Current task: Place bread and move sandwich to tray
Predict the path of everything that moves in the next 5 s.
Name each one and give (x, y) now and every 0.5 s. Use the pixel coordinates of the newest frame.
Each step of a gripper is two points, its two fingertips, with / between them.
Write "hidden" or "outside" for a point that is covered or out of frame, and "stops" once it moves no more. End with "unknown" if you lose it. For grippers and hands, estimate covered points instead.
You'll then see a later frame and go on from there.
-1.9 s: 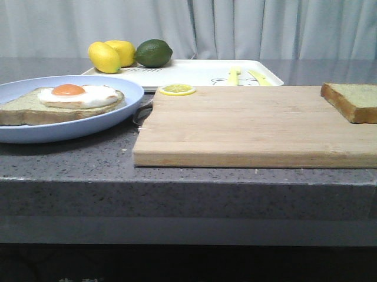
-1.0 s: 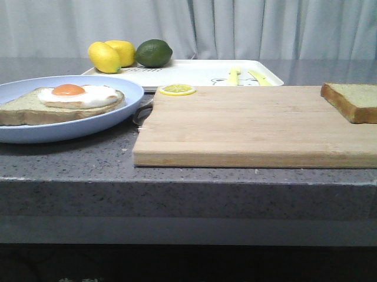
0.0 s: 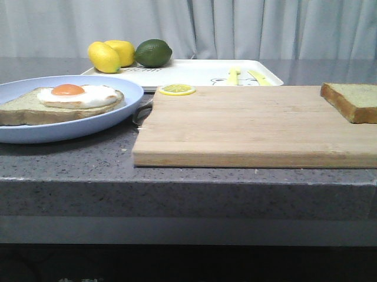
plain bread slice: (361, 102) (361, 102) (361, 102) (361, 102) (361, 102) (358, 96) (320, 57) (151, 26) (99, 57) (54, 83) (55, 81)
robot's right gripper: outside outside outside outside outside outside outside outside/(170, 4) (103, 52)/(107, 60) (104, 61)/(115, 80) (152, 12)/(165, 34)

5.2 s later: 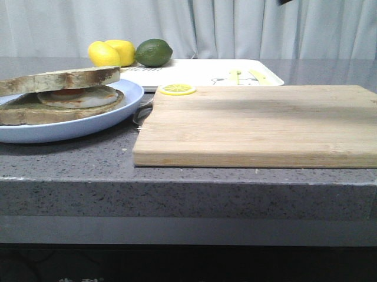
plain bread slice: (56, 80) (56, 80) (56, 80) (56, 80) (56, 80) (56, 80) (56, 80) (55, 80) (50, 73) (91, 46) (135, 19)
light blue plate: (56, 110) (56, 110) (56, 110) (56, 110) (56, 110) (56, 110) (56, 110) (55, 110) (49, 104) (90, 74) (133, 42)
bread slice with fried egg: (60, 106) (60, 106) (60, 106) (60, 106) (60, 106) (60, 106) (60, 106) (59, 106) (52, 98) (94, 68) (138, 38)
robot's left gripper: outside outside outside outside outside outside outside outside outside outside (93, 38)/(94, 37)

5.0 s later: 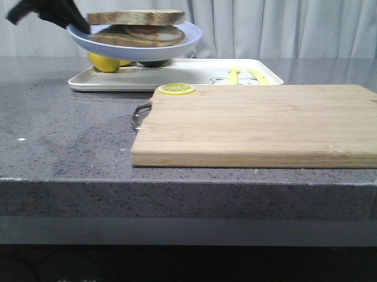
plain bread slice: (136, 18) (155, 36) (169, 44) (168, 49) (171, 52) stops
light blue plate: (134, 41) (155, 54) (168, 62) (168, 66) (171, 68) stops
bread slice with fried egg: (139, 37) (160, 53) (172, 61) (172, 63) (175, 65) stops
robot's left gripper: (95, 38)/(96, 38) (117, 61)/(118, 60) (128, 64)/(129, 63) (130, 74)/(131, 73) (131, 78)/(137, 74) (116, 62)/(130, 50) outside outside (45, 24)/(45, 24) outside outside

